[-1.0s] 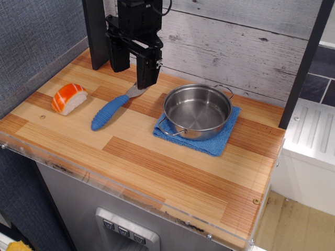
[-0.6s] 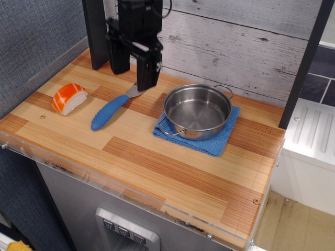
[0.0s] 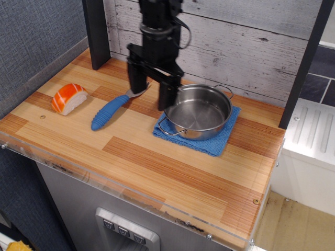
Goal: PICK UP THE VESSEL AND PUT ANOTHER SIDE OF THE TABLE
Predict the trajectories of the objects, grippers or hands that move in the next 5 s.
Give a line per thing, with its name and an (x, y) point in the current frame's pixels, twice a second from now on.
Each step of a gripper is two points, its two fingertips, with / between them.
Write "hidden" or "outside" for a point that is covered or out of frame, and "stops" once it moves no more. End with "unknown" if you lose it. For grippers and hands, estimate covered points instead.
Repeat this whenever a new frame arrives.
steel pot with two handles: (197, 112) (198, 113) (204, 117) (188, 100) (142, 116) (177, 123) (211, 130) (206, 129) stops
blue cloth: (198, 122) (199, 123) (204, 127) (182, 121) (139, 131) (176, 130) (212, 129) stops
black robot gripper: (138, 92)/(165, 109) (162, 105)/(185, 121) (171, 109)/(177, 115) (155, 91)/(161, 96) (114, 110)/(120, 116) (150, 115)/(156, 120) (186, 120)/(192, 124) (179, 111)/(190, 121) (175, 107)/(192, 124) (176, 101)/(196, 122) (178, 104)/(191, 116)

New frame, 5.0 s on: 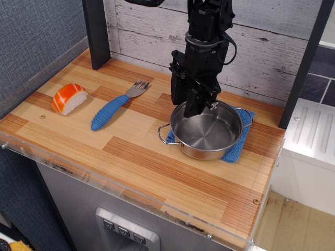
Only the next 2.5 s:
steel pot with two handles: (206, 129) (207, 134) (206, 140) stops
black robot gripper: (178, 104)/(191, 116) (179, 111)/(186, 116) (179, 114)/(185, 117) (152, 100)/(158, 103) (121, 103)/(129, 108) (96, 85)/(124, 103)

